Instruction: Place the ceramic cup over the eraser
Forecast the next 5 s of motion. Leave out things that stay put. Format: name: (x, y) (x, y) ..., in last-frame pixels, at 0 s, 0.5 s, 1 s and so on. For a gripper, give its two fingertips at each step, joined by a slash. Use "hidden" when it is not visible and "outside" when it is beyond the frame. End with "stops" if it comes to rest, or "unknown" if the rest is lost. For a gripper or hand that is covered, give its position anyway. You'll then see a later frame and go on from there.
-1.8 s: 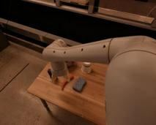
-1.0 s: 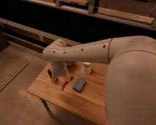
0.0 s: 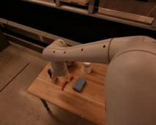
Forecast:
robot's right gripper: (54, 82)/(69, 80) (54, 82)/(69, 80) (54, 82)/(69, 80) (52, 77)/(67, 77) (60, 65)/(74, 67) (70, 64)/(84, 67) (70, 63)/(83, 66) (76, 55)/(89, 57) (75, 51)/(89, 55) (82, 50)/(95, 55) (82, 55)/(95, 59)

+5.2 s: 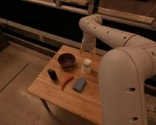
white ceramic cup: (87, 66) (87, 66) (87, 66) (87, 66) (87, 66) (86, 65) (85, 63) (84, 60) (82, 57) (70, 56) (59, 53)
robot's right gripper: (81, 55)/(94, 58) (81, 55)/(93, 60) (82, 57)/(94, 61) (81, 59)/(93, 63) (82, 61)/(93, 65) (86, 62)/(90, 64) (86, 62)/(87, 62) (85, 55)/(86, 55) (87, 53)/(88, 54) (66, 51)/(68, 51) (62, 48)/(64, 48)

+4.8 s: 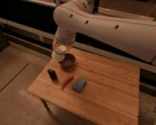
white ceramic cup: (59, 53) (59, 53) (52, 51) (46, 50) (48, 50) (46, 59) (48, 63) (50, 64) (50, 64) (51, 65) (50, 66)
robot's right gripper: (62, 49)/(63, 49) (62, 48)/(63, 48) (55, 47)/(56, 47) (47, 44)/(48, 44) (49, 45)/(51, 45) (45, 55)/(46, 55) (51, 59)/(52, 58) (50, 60)/(51, 59) (50, 60)/(51, 59) (51, 60)/(52, 60) (50, 61)/(51, 61)

